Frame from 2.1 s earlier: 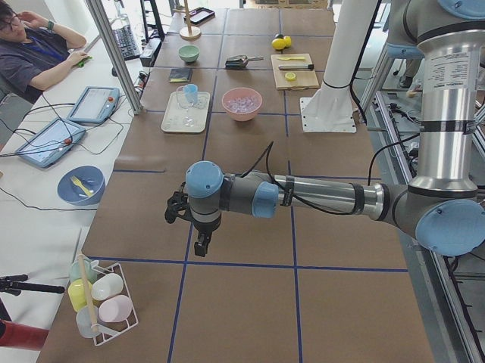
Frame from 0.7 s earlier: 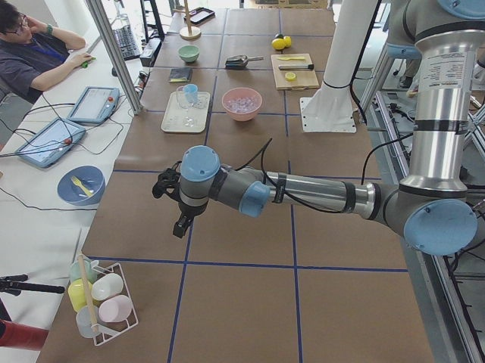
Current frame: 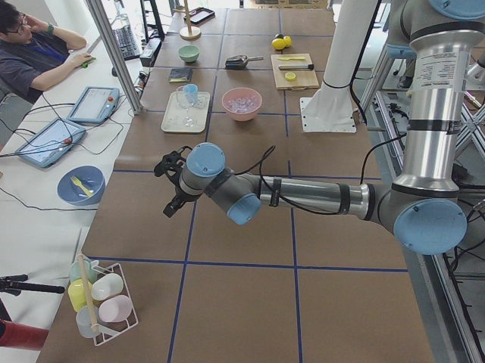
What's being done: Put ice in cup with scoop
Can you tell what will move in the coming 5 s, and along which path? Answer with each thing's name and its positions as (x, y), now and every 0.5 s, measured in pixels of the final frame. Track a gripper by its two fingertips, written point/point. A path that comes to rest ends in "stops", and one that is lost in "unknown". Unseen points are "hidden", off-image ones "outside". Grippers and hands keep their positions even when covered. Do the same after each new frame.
robot's left gripper: (171, 210)/(190, 192) (191, 171)/(212, 162) (211, 144)/(230, 140) (229, 127)/(247, 126) (231, 126)/(248, 127) (230, 124)/(247, 125) (232, 122)/(249, 123) stops
robot's right gripper: (243, 6)/(241, 1) (242, 8)/(240, 2) (242, 8)/(239, 2) (242, 8)/(239, 2) (242, 8)/(239, 2) (242, 8)/(239, 3) (242, 9)/(239, 3) (242, 15)/(240, 10) (244, 30)/(243, 25) (252, 49)/(252, 42) (258, 62)/(258, 54)

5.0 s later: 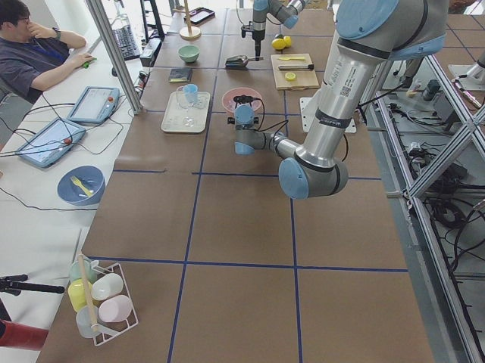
metal scoop: (239, 61) (239, 61) (239, 61) (239, 60) (237, 59) (240, 59) (242, 60) (244, 61) (247, 75) (248, 79) (250, 82)
robot's right gripper: (258, 62)/(258, 54) (259, 65)/(259, 59) (260, 64)/(259, 62) (259, 63)/(259, 61) (258, 59)/(257, 57) (250, 49)/(248, 48) (251, 45)/(248, 44) (260, 43)/(256, 42) (263, 56)/(260, 54) (266, 59)/(263, 57) (267, 60)/(264, 59)

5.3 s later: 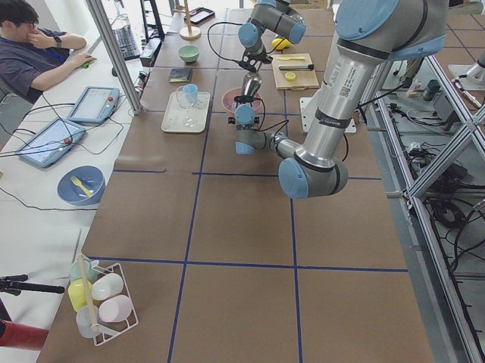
metal scoop: (251, 84) (249, 89) (247, 94) (246, 96) (246, 96) (246, 95) (243, 89) (237, 81) (232, 74) (222, 69) (213, 66)
robot's right gripper: (266, 63)/(263, 62) (262, 71)/(259, 70) (260, 78)/(257, 76) (260, 81)/(257, 80) (260, 86)/(256, 84) (261, 85)/(258, 83) (261, 82)/(258, 80) (258, 76)/(255, 74) (251, 67)/(248, 65) (243, 61)/(240, 59) (234, 60)/(231, 58)

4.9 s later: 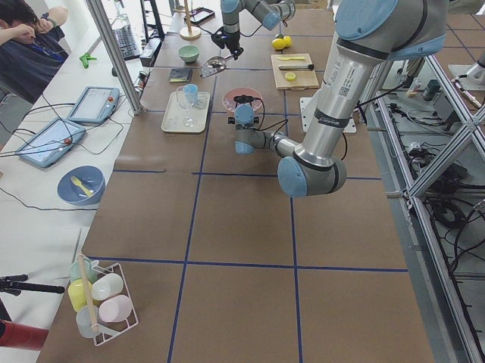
metal scoop: (215, 66) (209, 67) (203, 68) (202, 67) (202, 66) (201, 66) (200, 67) (200, 67) (200, 67) (200, 66) (204, 56)
robot's right gripper: (236, 60)/(234, 58) (229, 61)/(226, 59) (226, 59)/(224, 57) (226, 54)/(224, 52) (225, 51)/(222, 49) (224, 50)/(221, 48) stops

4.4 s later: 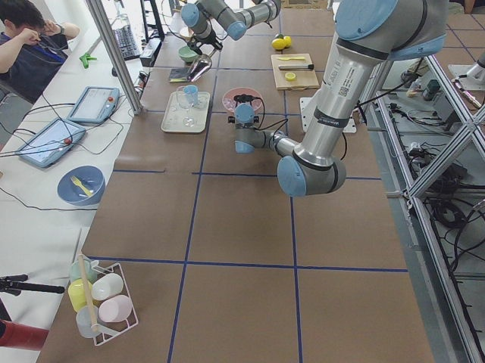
metal scoop: (200, 67) (203, 57) (209, 51) (221, 50) (233, 50) (241, 53) (245, 59) stops
robot's left gripper: (234, 121)/(251, 121) (234, 120)/(251, 121) (234, 120)/(251, 121) (234, 120)/(251, 121) (234, 120)/(251, 120) (235, 120)/(252, 121) (236, 120)/(253, 121) (235, 120)/(252, 121) (235, 121)/(252, 121) (231, 122)/(248, 123) (211, 132)/(229, 131)
robot's right gripper: (222, 50)/(220, 48) (223, 48)/(220, 46) (235, 39)/(234, 37) (250, 36)/(250, 33) (256, 48)/(256, 46) (264, 57)/(264, 55) (266, 61)/(266, 59) (265, 63)/(265, 60) (262, 64)/(262, 55) (247, 47)/(246, 39) (243, 23)/(239, 16)

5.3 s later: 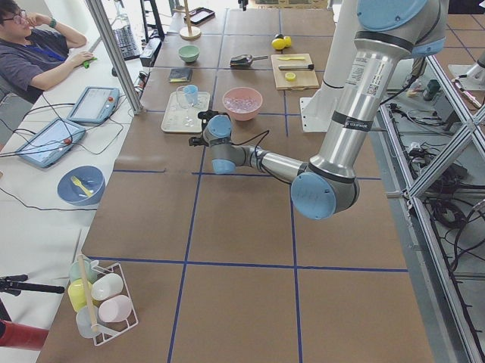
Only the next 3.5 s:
robot's left gripper: (194, 144)/(213, 143) (167, 175)/(187, 165) (152, 217)/(170, 198) (176, 257)/(189, 232) (186, 261)/(196, 235) (187, 253)/(198, 228) (191, 252)/(202, 227) (191, 252)/(202, 226)
robot's right gripper: (246, 12)/(242, 5) (253, 4)/outside stops

